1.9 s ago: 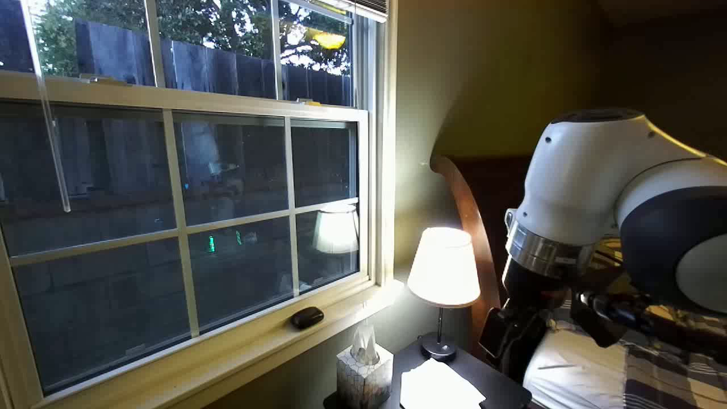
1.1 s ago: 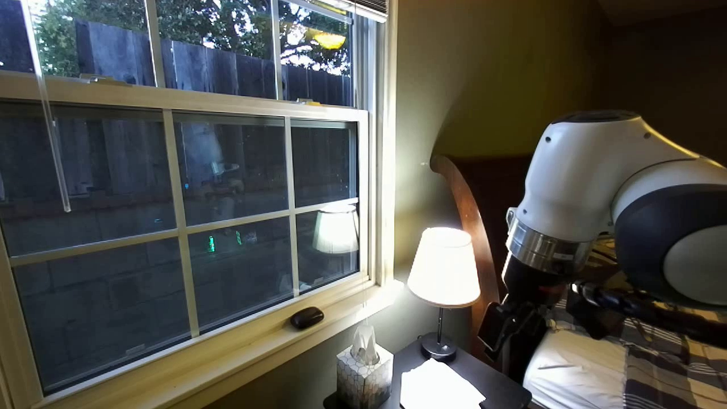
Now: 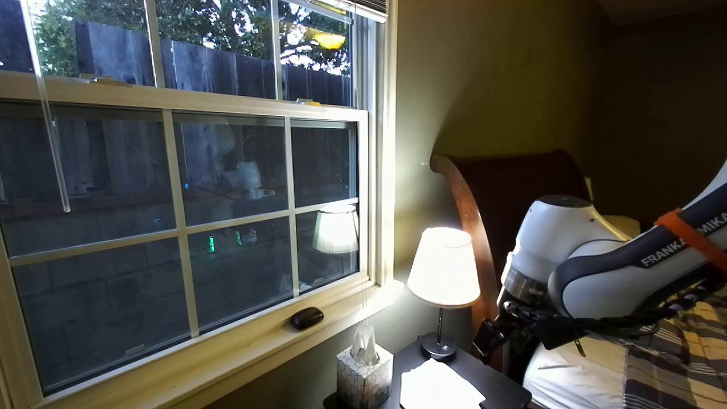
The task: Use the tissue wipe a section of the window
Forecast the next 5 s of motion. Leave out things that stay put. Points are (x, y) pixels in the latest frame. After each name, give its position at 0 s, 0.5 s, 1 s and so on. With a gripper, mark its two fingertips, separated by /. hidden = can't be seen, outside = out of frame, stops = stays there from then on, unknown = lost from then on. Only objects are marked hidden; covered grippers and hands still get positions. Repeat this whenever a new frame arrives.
gripper: (514, 348)/(484, 361) (512, 349)/(483, 362) (501, 347)/(473, 357) (479, 358)/(454, 368) (467, 378)/(442, 390) (461, 387)/(438, 401) (456, 393)/(435, 407) (450, 404)/outside (453, 402)/outside (449, 403)/(442, 408) (442, 398)/(442, 398)

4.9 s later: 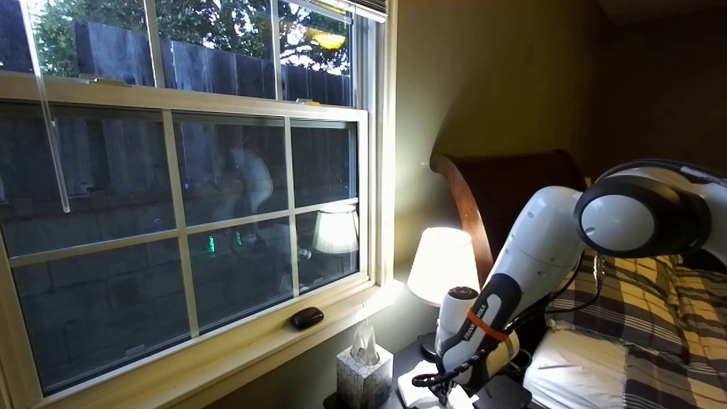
white tissue: (436, 391) (426, 365) (415, 339) (409, 329) (379, 290) (348, 245) (334, 231) stops
gripper: (444, 402)/(444, 402) (428, 358)/(428, 358) (428, 320)/(428, 320) (426, 322)/(426, 322) (389, 274)/(389, 275) (365, 228)/(365, 228) (348, 216)/(348, 216) (346, 211)/(346, 211) (343, 211)/(342, 211) (337, 213)/(336, 213) (337, 215)/(336, 215)

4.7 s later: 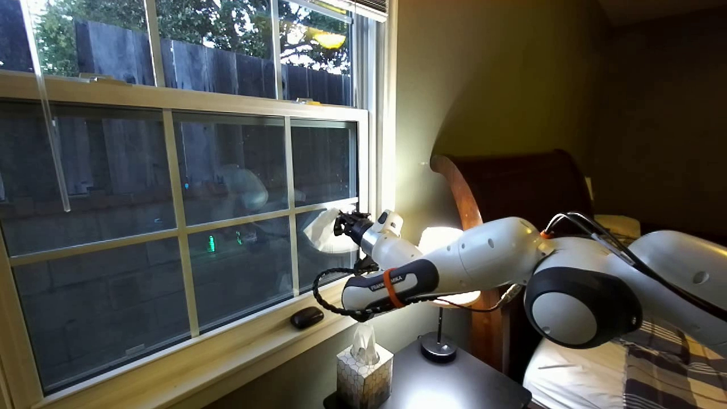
white tissue: (328, 231) (332, 231) (336, 232) (334, 232) (332, 233) (321, 238) (304, 247) (294, 254) (311, 252) (328, 249) (326, 242)
gripper: (336, 214)/(336, 214) (336, 215)/(336, 216) (336, 216)/(336, 216) (336, 216)/(336, 216) (332, 217)/(332, 217) (318, 222)/(317, 222) (302, 235)/(301, 235) (299, 250)/(298, 250) (307, 276)/(307, 276) (336, 257)/(336, 257) (339, 232)/(338, 233)

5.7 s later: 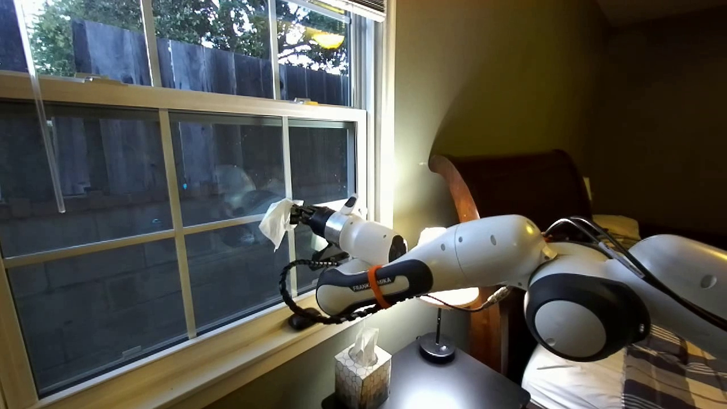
white tissue: (278, 223) (278, 242) (281, 259) (309, 270) (320, 253) (323, 234) (297, 225) (290, 256) (293, 273) (273, 276) (289, 299)
gripper: (289, 207)/(288, 207) (280, 240)/(280, 240) (287, 246)/(287, 246) (312, 259)/(311, 259) (350, 250)/(350, 250) (331, 216)/(331, 216) (308, 207)/(308, 207) (302, 243)/(302, 243) (304, 259)/(303, 259) (282, 257)/(282, 257) (305, 281)/(305, 281)

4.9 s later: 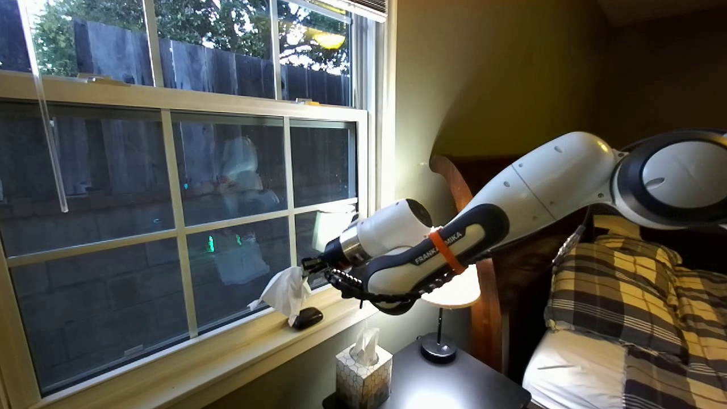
white tissue: (284, 294) (331, 337) (352, 356) (371, 380) (411, 403) (433, 403) (435, 397) (436, 391) (432, 389) (427, 389) (424, 389)
gripper: (300, 277)/(300, 277) (344, 321)/(344, 321) (364, 334)/(364, 334) (375, 360)/(375, 360) (421, 397)/(421, 397) (440, 388)/(440, 388) (458, 378)/(457, 378) (448, 369)/(447, 369) (448, 365)/(448, 365) (449, 368)/(440, 373) (448, 353)/(427, 366)

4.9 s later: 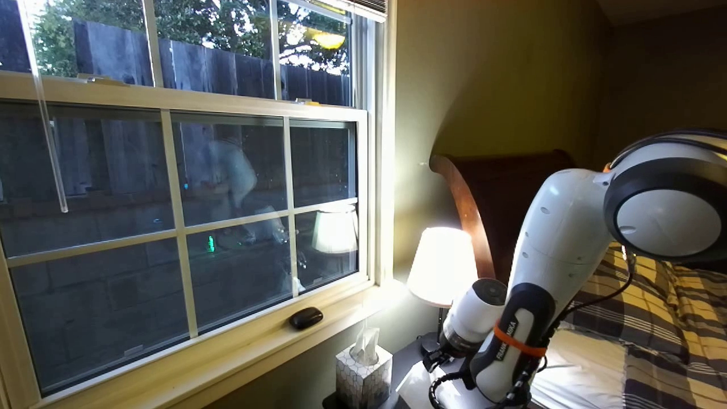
white tissue: (423, 390) (428, 385) (433, 382) (435, 379) (437, 382) (438, 391) (436, 395) (431, 392) (419, 389) stops
gripper: (448, 359)/(429, 370) (449, 356)/(425, 368) (461, 357)/(435, 365) (461, 351)/(434, 358) (471, 359)/(445, 367) (472, 369)/(447, 378) (467, 373)/(442, 382) (459, 367)/(436, 377) (442, 367)/(419, 374) (451, 378)/(426, 381) (457, 388)/(430, 387)

